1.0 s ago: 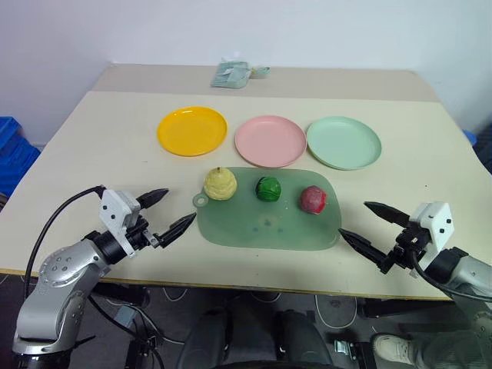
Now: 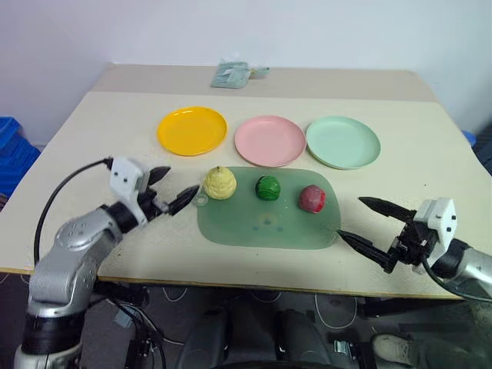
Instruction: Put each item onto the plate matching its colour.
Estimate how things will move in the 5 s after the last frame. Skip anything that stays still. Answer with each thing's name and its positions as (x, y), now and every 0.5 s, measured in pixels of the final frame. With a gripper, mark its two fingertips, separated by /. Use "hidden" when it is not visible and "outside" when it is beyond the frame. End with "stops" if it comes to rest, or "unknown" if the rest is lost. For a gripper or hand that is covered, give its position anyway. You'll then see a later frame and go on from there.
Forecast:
yellow pear: (220, 184) (208, 158) (192, 126) (171, 88) (173, 103) (175, 119) (176, 131) (176, 131) (173, 132) (167, 133) (175, 132)
green cabbage: (268, 188) (268, 188) (268, 187) (268, 187) (266, 186) (263, 186) (261, 185) (259, 184) (281, 162) (309, 146) (325, 141)
red round fruit: (312, 199) (312, 199) (312, 198) (313, 198) (310, 197) (307, 196) (305, 195) (305, 195) (303, 194) (298, 193) (305, 194)
left gripper: (171, 167)/(200, 184) (174, 137)/(202, 151) (171, 112)/(197, 122) (159, 80)/(184, 86) (168, 125)/(188, 142) (176, 169)/(192, 199) (180, 215)/(191, 254) (179, 215)/(192, 254) (180, 204)/(198, 241) (183, 189)/(205, 222) (189, 197)/(207, 233)
right gripper: (358, 198)/(336, 230) (346, 188)/(326, 223) (339, 183)/(318, 219) (331, 173)/(310, 210) (303, 169)/(286, 204) (275, 164)/(261, 198) (252, 162)/(243, 194) (252, 172)/(247, 191) (279, 144)/(269, 161) (316, 113)/(297, 127) (329, 134)/(310, 156)

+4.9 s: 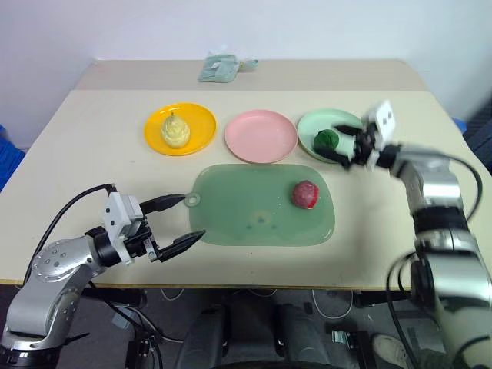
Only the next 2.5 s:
red round fruit: (305, 194) (302, 193) (300, 194) (277, 153) (267, 134) (268, 142)
left gripper: (186, 196)/(206, 231) (200, 202)/(209, 244) (197, 205)/(208, 247) (189, 195)/(205, 233) (170, 173)/(198, 203) (144, 173)/(179, 193)
right gripper: (334, 126)/(314, 149) (310, 165)/(295, 185) (298, 181)/(283, 204) (278, 140)/(262, 160) (263, 119)/(246, 130) (299, 107)/(276, 129)

